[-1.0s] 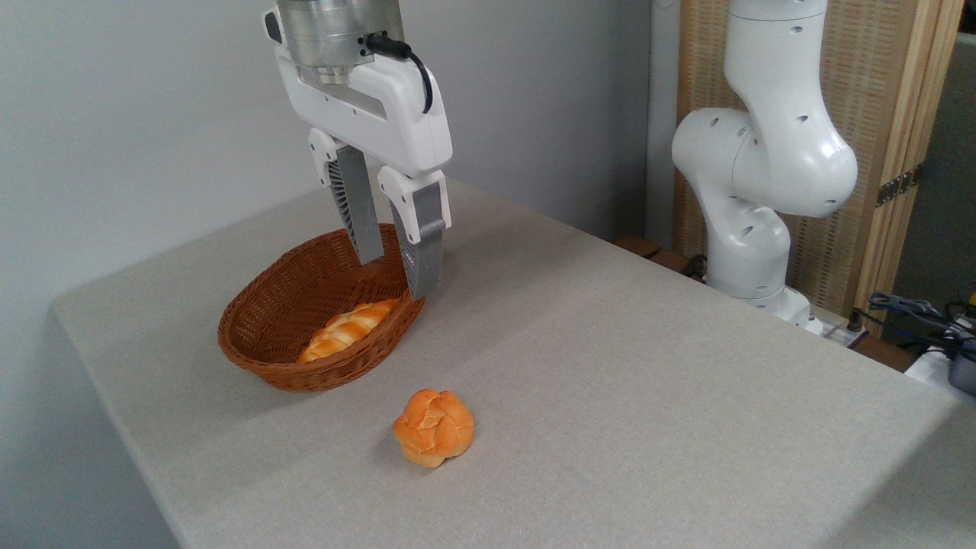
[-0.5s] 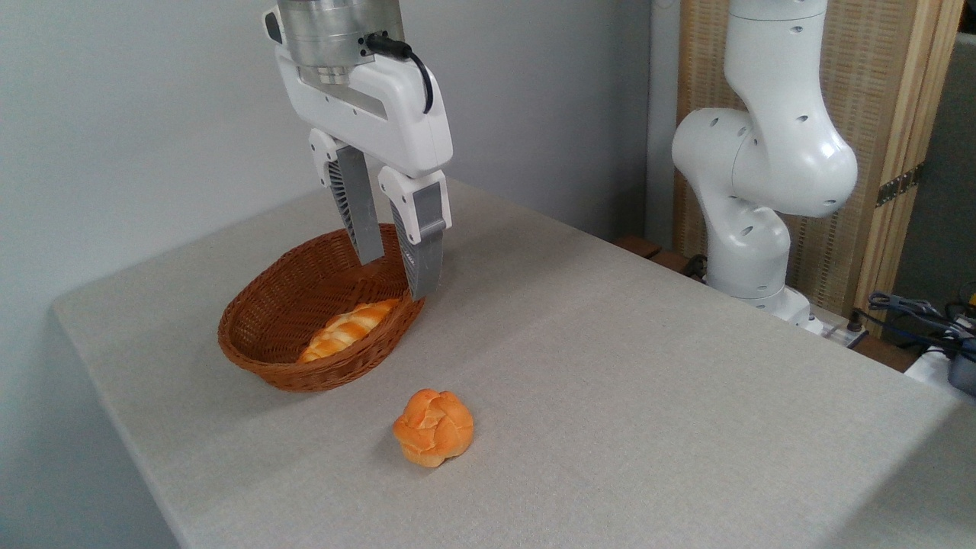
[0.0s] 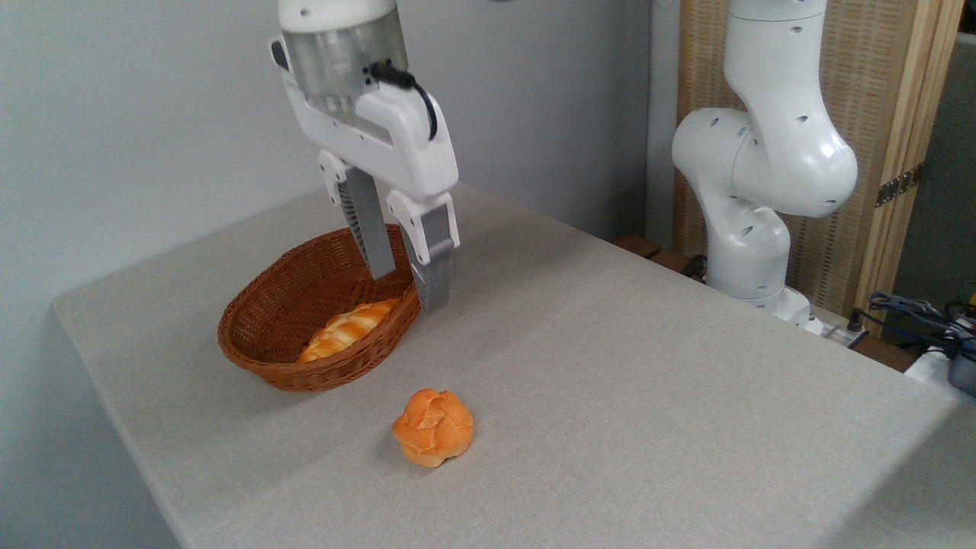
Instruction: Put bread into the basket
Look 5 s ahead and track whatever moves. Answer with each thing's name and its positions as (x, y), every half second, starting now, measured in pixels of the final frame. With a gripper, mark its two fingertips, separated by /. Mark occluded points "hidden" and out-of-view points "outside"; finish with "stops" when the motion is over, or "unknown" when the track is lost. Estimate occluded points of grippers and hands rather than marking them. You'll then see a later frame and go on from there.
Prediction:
round knotted bread roll: (433, 427) (434, 428) (436, 430) (436, 430) (432, 427) (409, 361) (383, 287) (368, 265) (356, 248) (355, 253) (350, 265)
white gripper with gray fingers: (384, 274)/(429, 310) (400, 332)/(437, 365) (416, 389)/(446, 420) (422, 412)/(449, 442) (422, 411)/(442, 433) (400, 344)/(418, 360) (374, 270)/(392, 285) (359, 252)/(376, 265) (348, 238)/(363, 249) (349, 239)/(365, 254) (341, 229)/(366, 256)

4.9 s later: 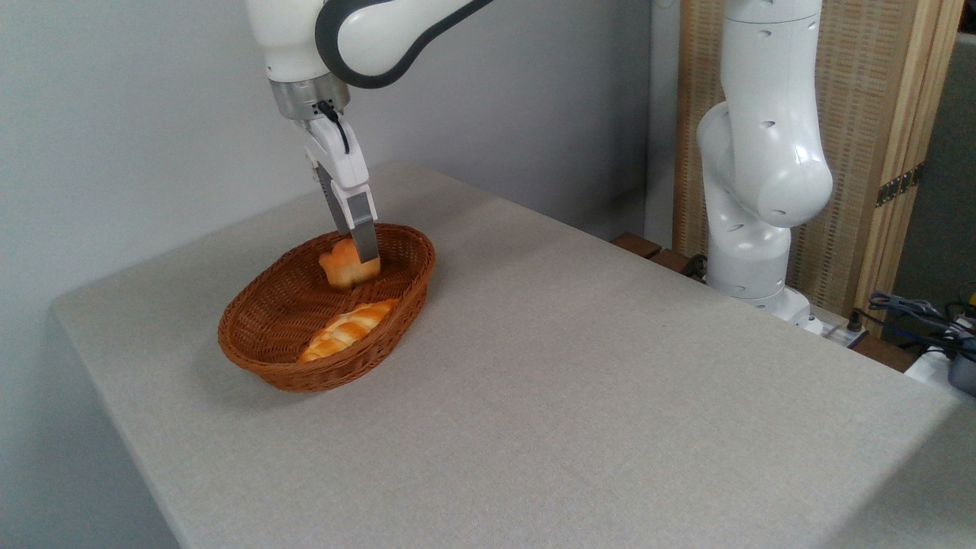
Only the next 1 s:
white gripper with gray fingers: (346, 233)/(369, 259) (322, 212)/(352, 241) (352, 227)/(394, 263)

